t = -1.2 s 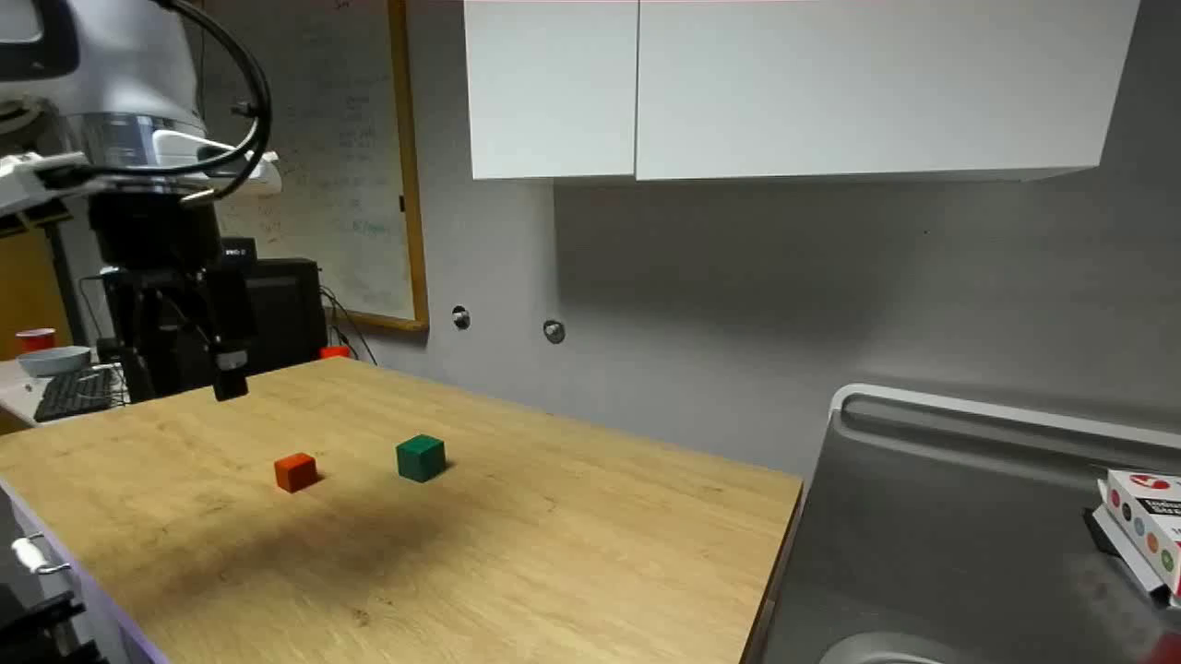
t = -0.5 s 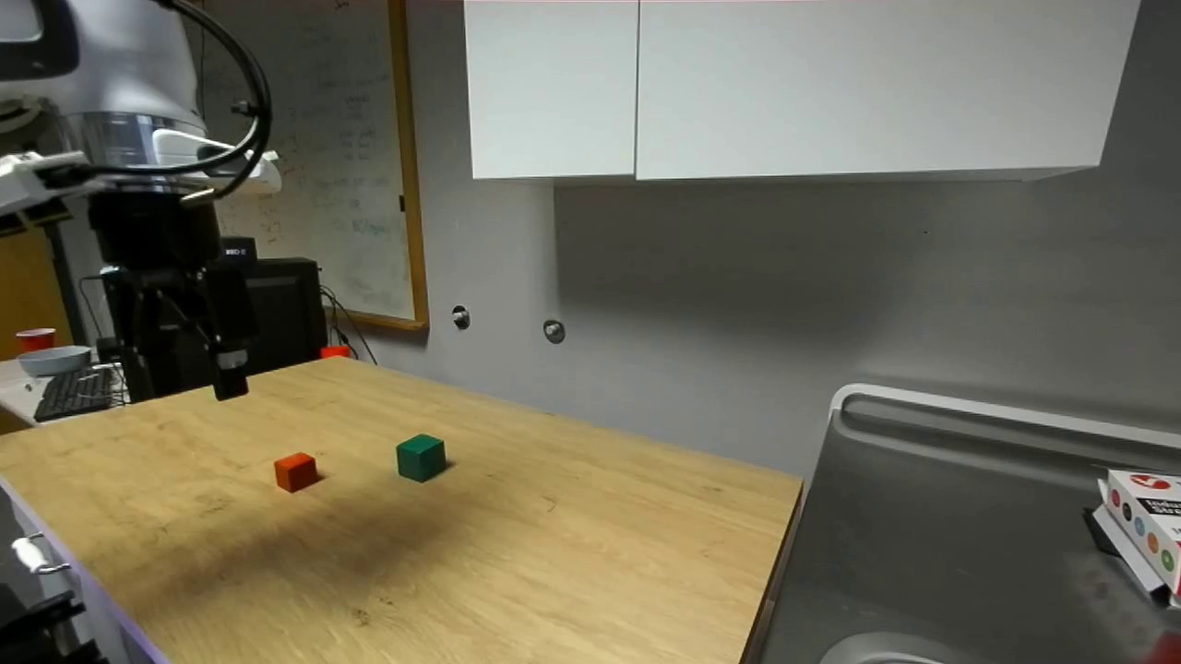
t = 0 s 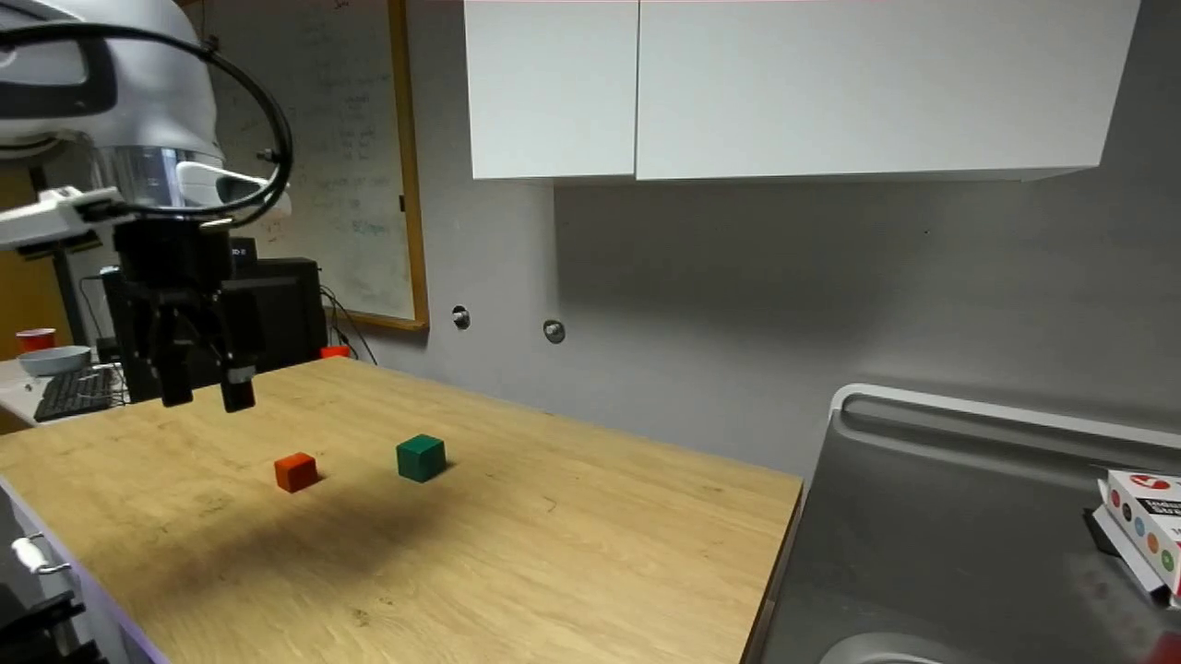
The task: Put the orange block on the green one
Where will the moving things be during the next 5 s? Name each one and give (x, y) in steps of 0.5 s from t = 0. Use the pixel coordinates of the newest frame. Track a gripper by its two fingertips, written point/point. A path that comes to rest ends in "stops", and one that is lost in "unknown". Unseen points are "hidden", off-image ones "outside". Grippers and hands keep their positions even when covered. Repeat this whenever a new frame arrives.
orange block: (295, 472) (295, 472) (295, 472) (295, 472) (297, 472) (308, 465) (339, 430) (381, 400) (423, 398) (435, 420) (432, 432)
gripper: (239, 416)/(179, 411) (250, 433)/(190, 426) (253, 454)/(194, 447) (291, 460)/(237, 454) (316, 484)/(274, 476) (326, 481)/(303, 476) (355, 440)/(335, 437) (399, 399)/(379, 398) (443, 406)/(424, 404) (451, 434)/(433, 430) (449, 442)/(430, 437)

